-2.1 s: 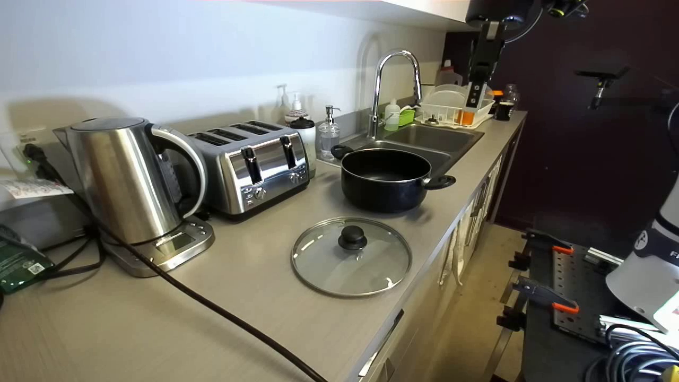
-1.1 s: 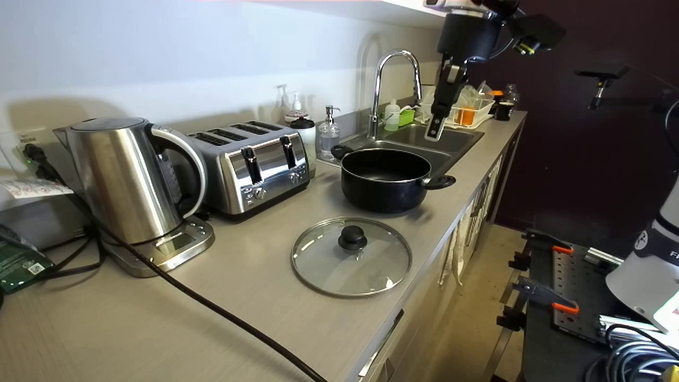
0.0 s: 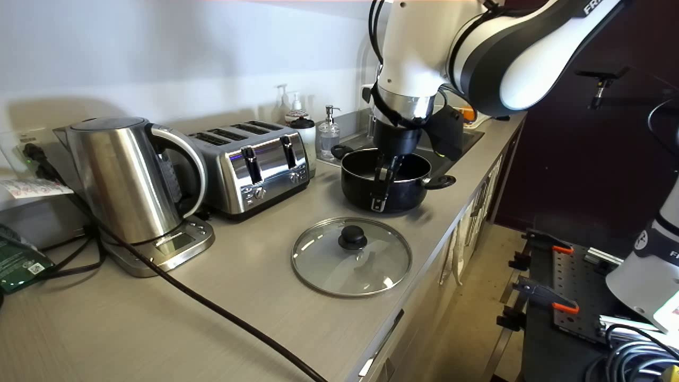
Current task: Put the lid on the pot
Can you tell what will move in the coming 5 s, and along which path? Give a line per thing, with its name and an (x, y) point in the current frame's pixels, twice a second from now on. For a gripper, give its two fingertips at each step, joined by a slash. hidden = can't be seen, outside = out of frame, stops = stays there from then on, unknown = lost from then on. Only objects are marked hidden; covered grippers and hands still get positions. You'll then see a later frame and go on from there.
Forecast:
glass lid with black knob: (351, 256) (351, 256) (351, 256) (350, 256) (346, 258) (342, 251) (339, 211) (344, 155) (361, 124) (376, 117) (377, 126)
black two-finger robot gripper: (377, 211)/(385, 197) (366, 226)/(375, 211) (356, 240)/(364, 225) (347, 251)/(354, 236) (344, 248)/(350, 236) (341, 237)/(346, 228) (340, 196)/(346, 189) (346, 139)/(354, 135) (361, 109)/(371, 108) (372, 105)/(384, 105) (371, 115)/(386, 115)

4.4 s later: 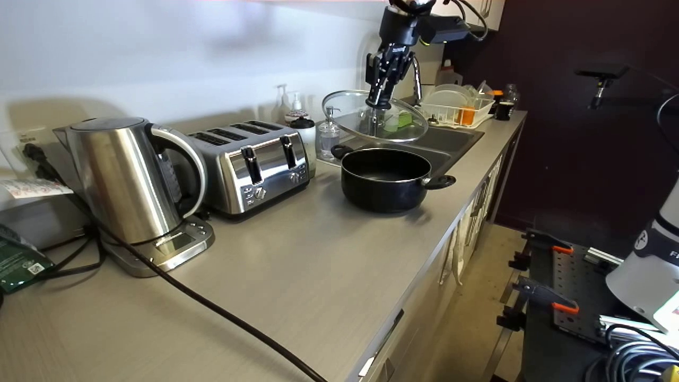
glass lid with black knob: (376, 116) (377, 124) (376, 133) (372, 138) (378, 140) (383, 141) (385, 146) (387, 151) (388, 157) stops
black two-finger robot gripper: (372, 103)/(384, 103) (371, 113)/(386, 113) (369, 122)/(386, 122) (367, 126)/(384, 126) (371, 128)/(389, 128) (376, 129)/(394, 129) (377, 133)/(396, 133) (379, 140)/(398, 140) (381, 145)/(400, 145) (382, 149)/(401, 149) (382, 151)/(401, 150)

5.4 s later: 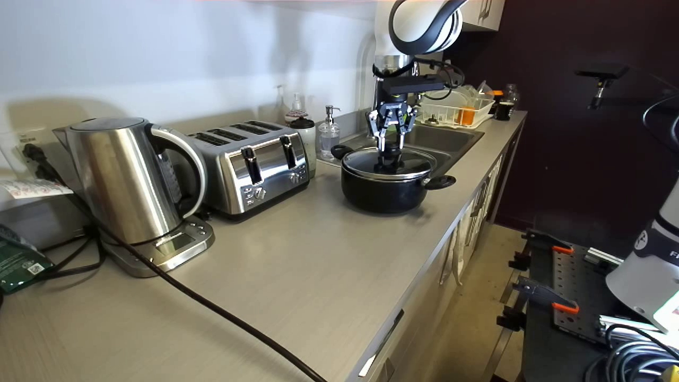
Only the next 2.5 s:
black two-finger robot gripper: (382, 152)/(401, 151) (380, 151)/(400, 150) (376, 149)/(399, 148) (371, 147)/(398, 145) (366, 143)/(397, 141) (362, 141)/(396, 138)

